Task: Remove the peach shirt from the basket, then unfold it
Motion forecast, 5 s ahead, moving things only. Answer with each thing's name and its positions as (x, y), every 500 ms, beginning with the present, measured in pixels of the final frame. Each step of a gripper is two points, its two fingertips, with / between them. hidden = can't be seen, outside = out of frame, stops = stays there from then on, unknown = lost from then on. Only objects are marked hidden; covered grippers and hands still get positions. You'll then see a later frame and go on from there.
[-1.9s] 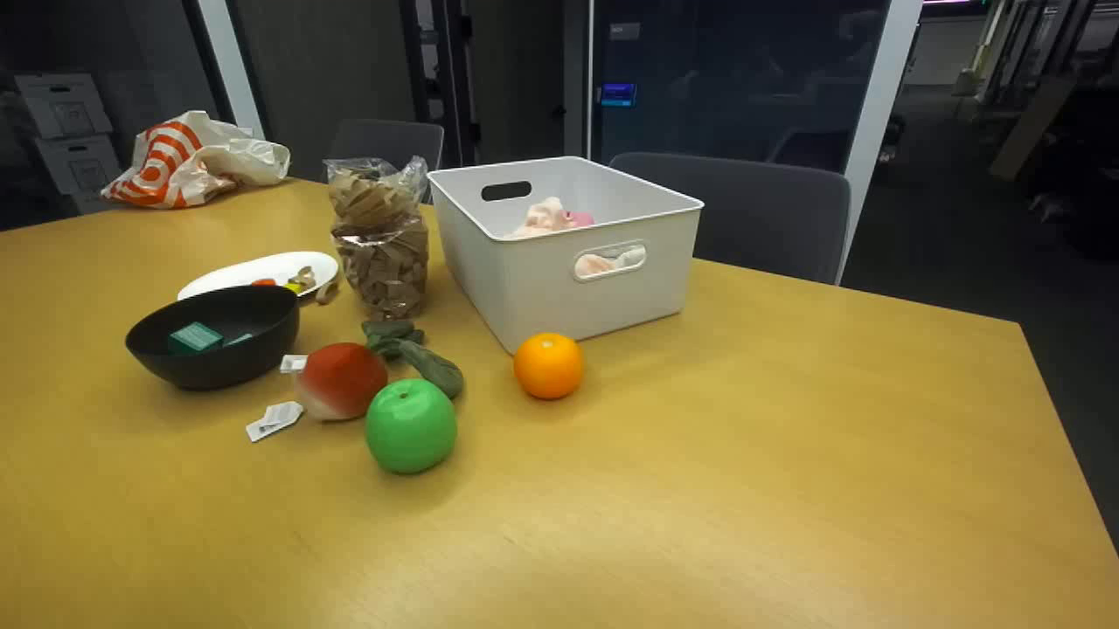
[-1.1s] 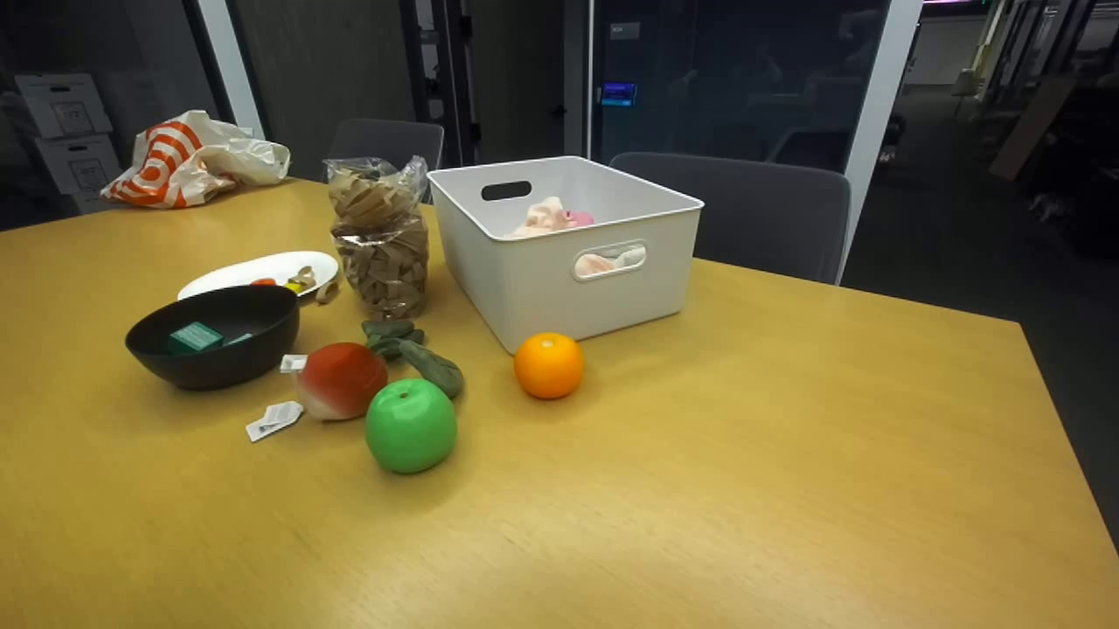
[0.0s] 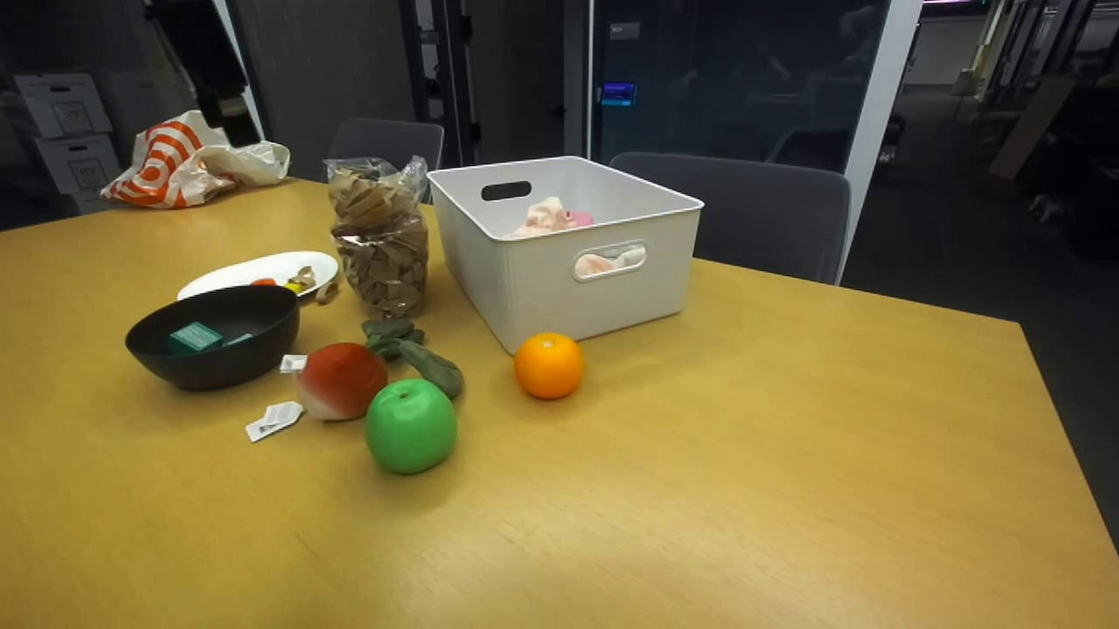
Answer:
peach shirt with printed lettering: (570, 255) (570, 255) (570, 255) (570, 255) (570, 255) (570, 255) (567, 244) (560, 224) (553, 204) (557, 165) (592, 148)
gripper: (245, 146)/(222, 128) (339, 90)/(305, 82) (436, 120)/(395, 112) (502, 162)/(461, 154) (529, 212)/(491, 202) (542, 247)/(511, 237) (526, 241)/(516, 239) (519, 205)/(516, 204) (511, 124)/(507, 124) (519, 9)/(515, 10) outside

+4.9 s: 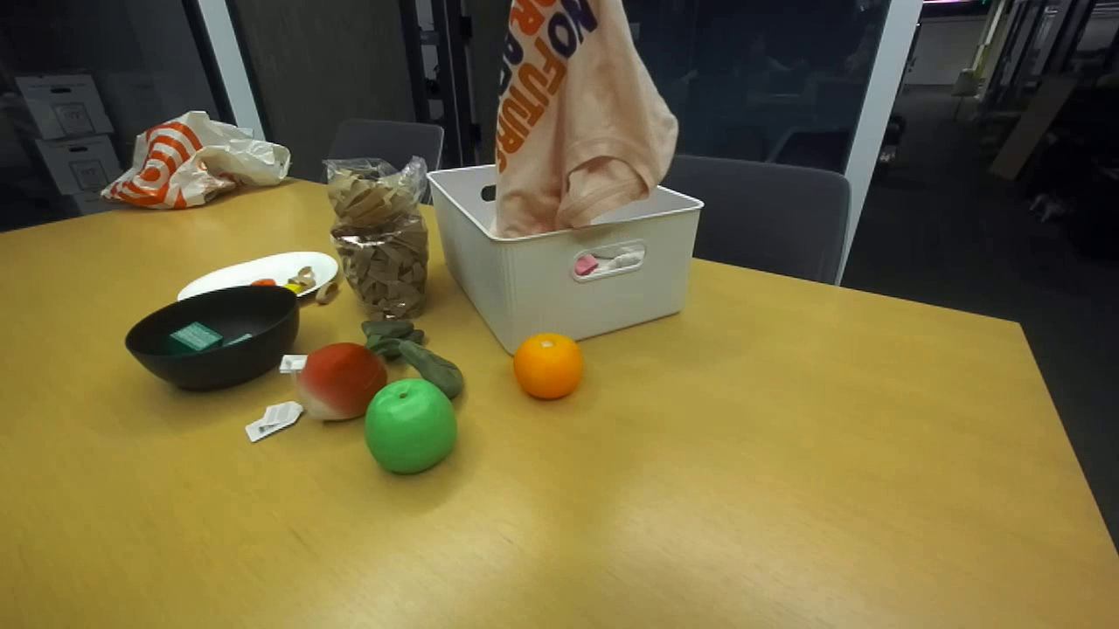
peach shirt with printed lettering: (579, 124) (629, 212) (640, 292) (487, 328) (613, 431) (624, 514) (626, 536) stops
gripper: outside outside outside outside/(417, 13) (605, 280)/(609, 277) (635, 328)/(638, 315) (605, 294)/(615, 259) (525, 333)/(563, 285) (485, 322)/(533, 273) (480, 378)/(560, 336) (574, 518)/(687, 478)

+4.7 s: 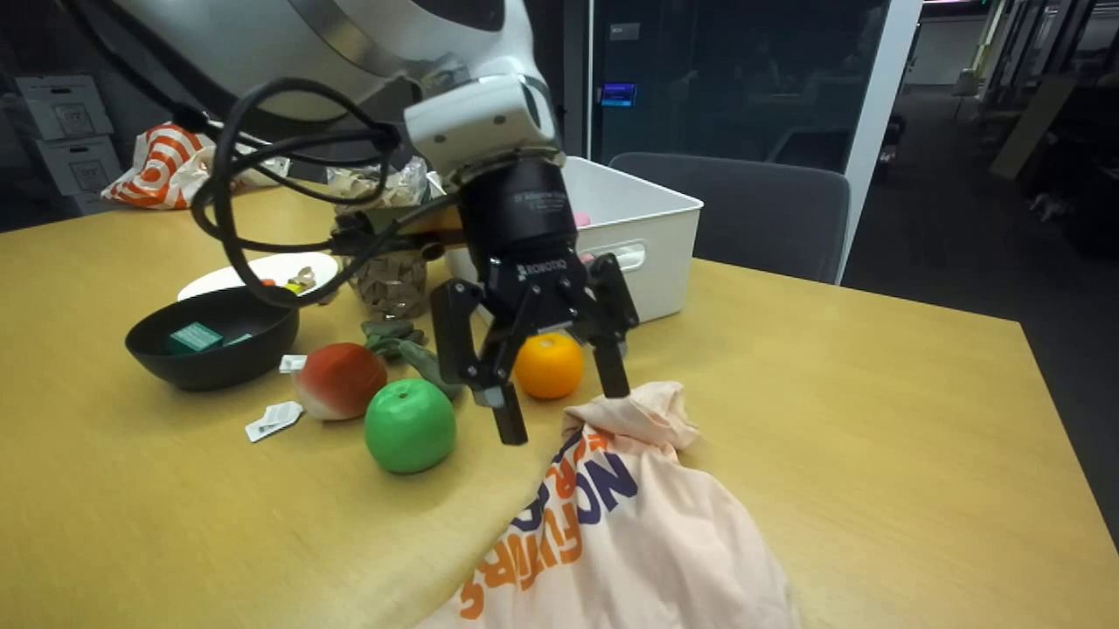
peach shirt with printed lettering: (626, 536) (640, 541) (655, 546) (674, 549) (757, 524) (807, 455) (811, 424) (811, 463) stops
gripper: (519, 440)/(614, 397) (606, 545)/(724, 517) (645, 565)/(735, 547) (713, 541)/(742, 533) (763, 458)/(772, 452) (789, 330)/(796, 322) (775, 273)/(779, 265) (760, 300)/(784, 253) (773, 348)/(818, 269) (762, 382)/(810, 307) (758, 382)/(804, 312)

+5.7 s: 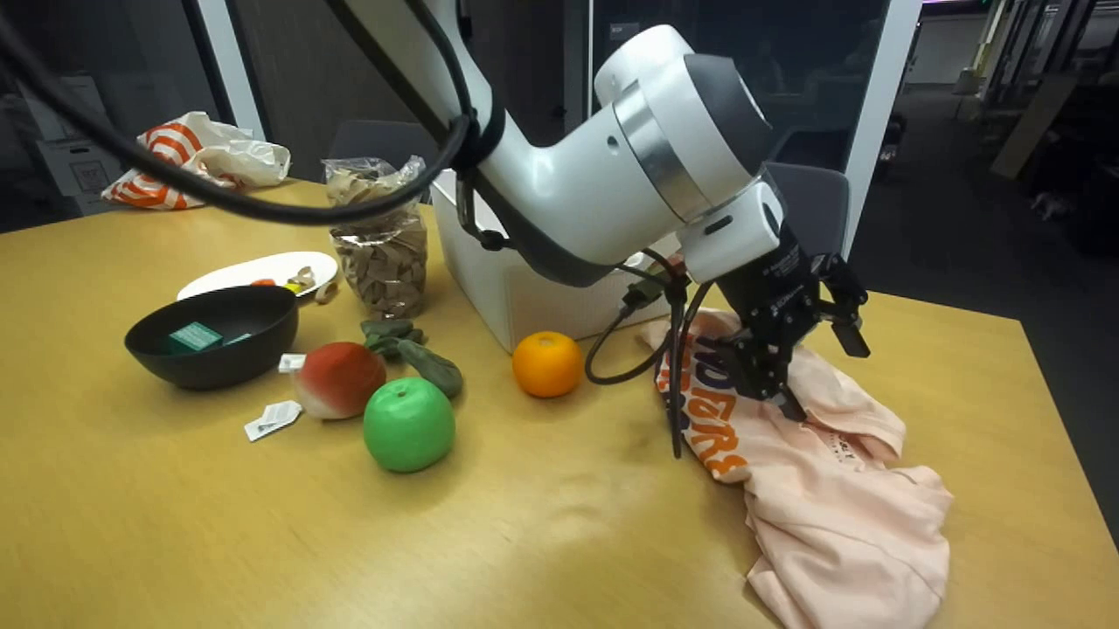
peach shirt with printed lettering: (811, 463) (823, 463) (823, 463) (823, 463) (826, 462) (836, 456) (846, 451) (862, 424) (856, 335) (884, 289) (955, 283)
gripper: (801, 416)/(860, 357) (837, 404)/(870, 374) (861, 378)/(866, 373) (820, 380)/(849, 353) (794, 398)/(834, 348) (805, 402)/(828, 369) (832, 375)/(835, 370) (866, 328)/(870, 322) (887, 224)/(891, 216) (888, 177)/(891, 168) (1043, 119)/(1045, 107)

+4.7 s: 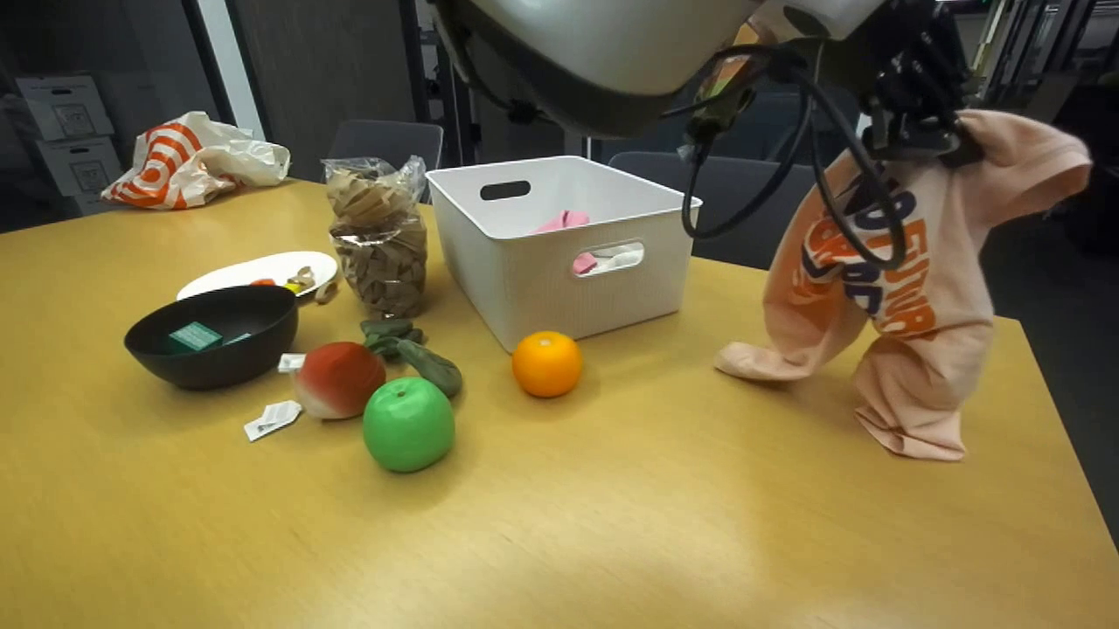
peach shirt with printed lettering: (906, 276) (991, 290) (979, 320) (952, 363) (924, 406) (892, 419) (823, 348) (805, 331) stops
gripper: (974, 155)/(977, 145) (1036, 126)/(1035, 116) (1072, 159)/(1065, 154) (1116, 198)/(1100, 198) (900, 272)/(890, 271) (850, 263)/(841, 259) (824, 167)/(816, 163) (831, 182)/(799, 154) (896, 256)/(846, 210) (839, 332)/(806, 272) (756, 405)/(734, 341)

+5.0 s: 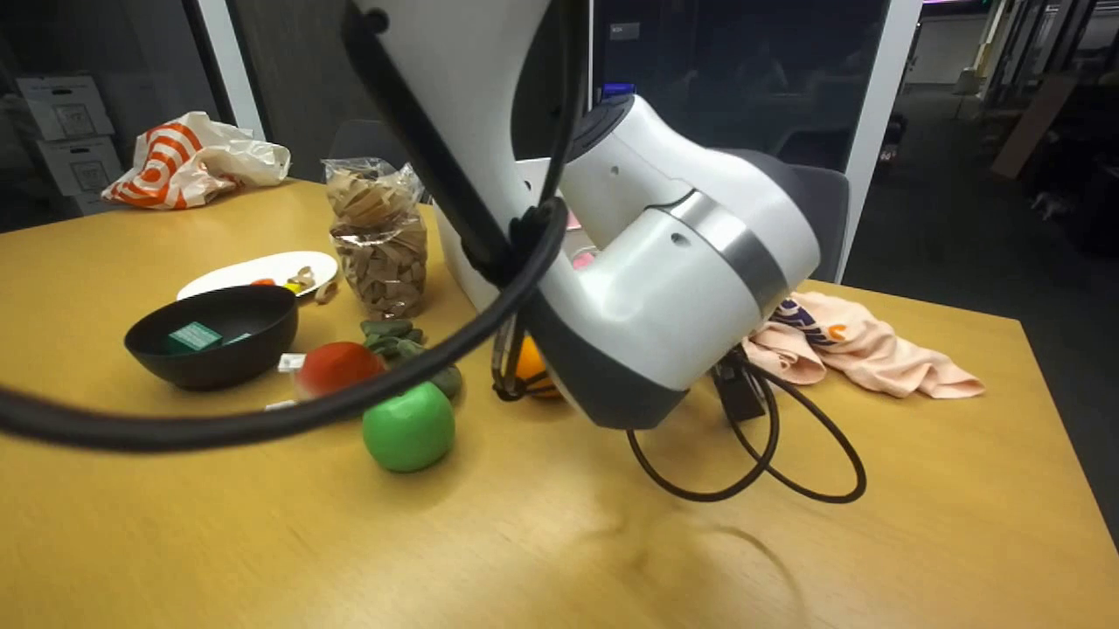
peach shirt with printed lettering: (809, 337) (809, 337) (809, 337) (809, 337) (808, 337) (807, 337) (806, 338) (807, 347) (808, 361) (815, 381) (838, 396)
gripper: (756, 405)/(734, 341) (807, 330)/(777, 271) (819, 328)/(784, 276) (799, 367)/(767, 316) (793, 379)/(764, 327) (779, 387)/(759, 347) (773, 379)/(769, 370) (784, 393)/(781, 387) (801, 418)/(799, 416) (852, 420)/(849, 419) (942, 379)/(937, 380)

